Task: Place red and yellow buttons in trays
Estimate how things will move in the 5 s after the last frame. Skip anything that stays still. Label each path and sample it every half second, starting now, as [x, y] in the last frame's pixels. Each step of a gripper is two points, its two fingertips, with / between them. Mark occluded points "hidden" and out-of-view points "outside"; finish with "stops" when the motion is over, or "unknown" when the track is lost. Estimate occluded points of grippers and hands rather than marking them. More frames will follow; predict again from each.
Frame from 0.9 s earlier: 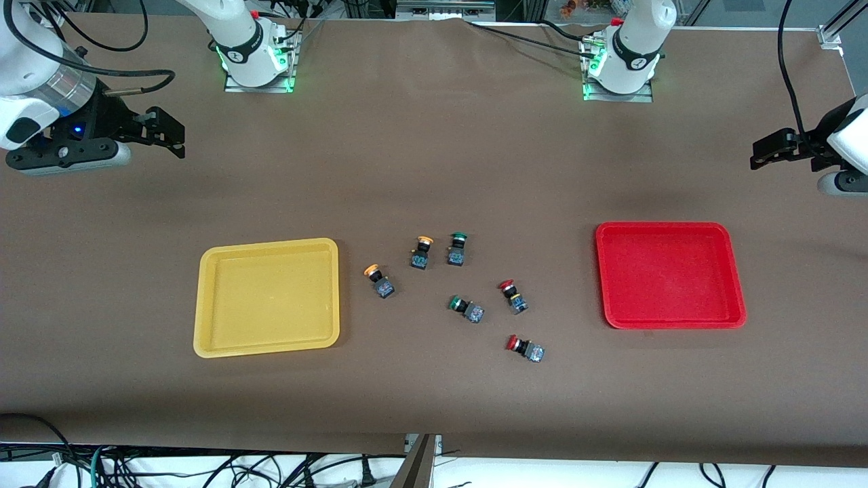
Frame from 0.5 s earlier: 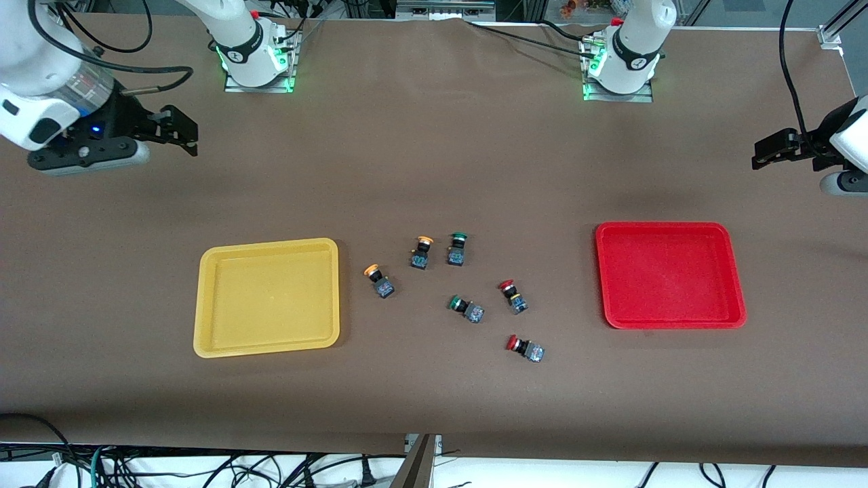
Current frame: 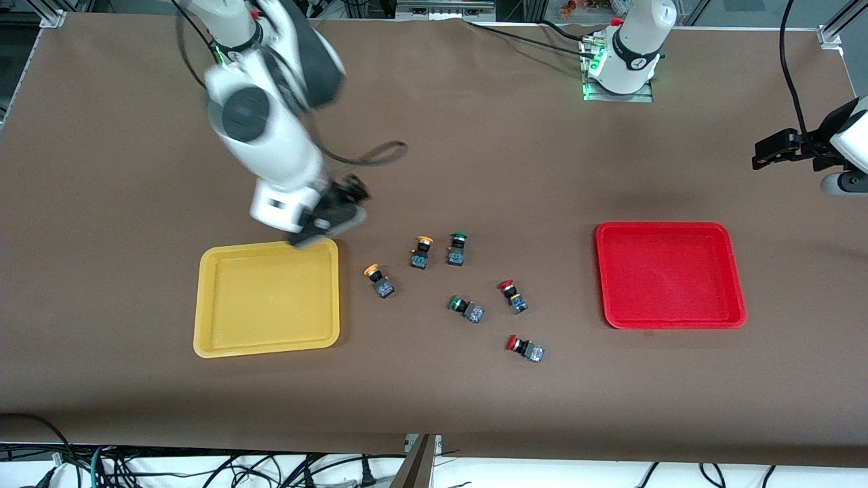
yellow push button: [380, 281] hidden hidden hidden hidden hidden hidden [263, 306] stops
red push button: [513, 297] [513, 297] [513, 297] [513, 297] [513, 297] [513, 297] hidden hidden hidden hidden [643, 281]
robot's left gripper: [755, 164]/[811, 165] [755, 164]/[810, 164] [750, 166]/[806, 167] [679, 188]/[732, 194] [628, 268]/[672, 261] [564, 325]/[592, 300] [507, 310]/[537, 290] [503, 301]/[521, 291] [555, 296]/[568, 293] [653, 279]/[667, 279] [633, 280]/[654, 282]
robot's right gripper: [316, 228]/[357, 210] [370, 286]/[403, 266] [366, 299]/[397, 280] [378, 292]/[392, 285] [337, 290]/[352, 280] [261, 315]/[276, 300] [282, 300]/[306, 284] [358, 262]/[386, 261] [397, 258]/[422, 264] [412, 256]/[436, 262] [413, 259]/[427, 262]

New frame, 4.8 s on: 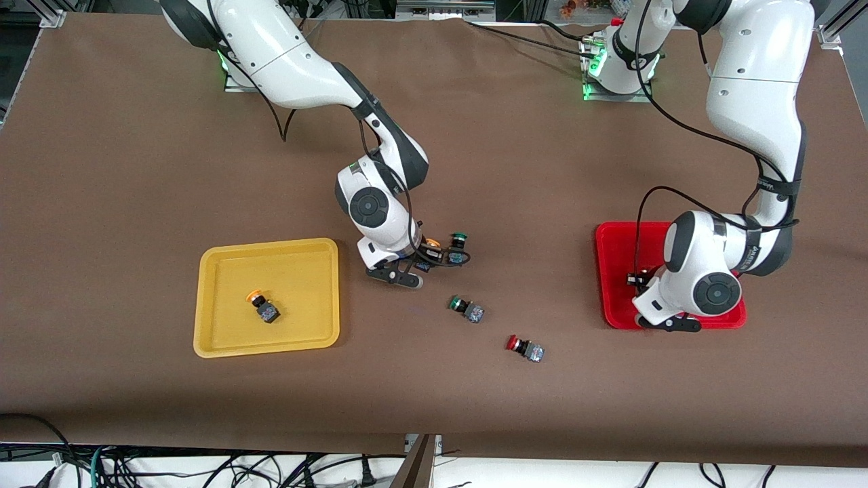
yellow push button: [427, 253] hidden hidden hidden [316, 297] stops
red push button: [525, 348] [525, 348] [525, 348] [525, 348] [525, 348] [528, 347] [532, 346] [595, 317] [672, 287] [688, 280] [681, 281]
robot's left gripper: [638, 278]/[651, 279] [618, 295]/[655, 294] [578, 327]/[609, 306] [528, 362]/[546, 332] [520, 358]/[537, 330] [518, 354]/[528, 337] [522, 353]/[530, 341] [586, 316]/[600, 307] [673, 278]/[691, 275] [679, 277]/[703, 275] [713, 277]/[759, 275]
robot's right gripper: [418, 259]/[433, 263] [373, 274]/[389, 273] [307, 304]/[323, 297] [298, 302]/[326, 291] [263, 255]/[306, 245] [193, 189]/[243, 181] [169, 177]/[220, 170] [141, 181]/[193, 178] [134, 187]/[186, 184] stops

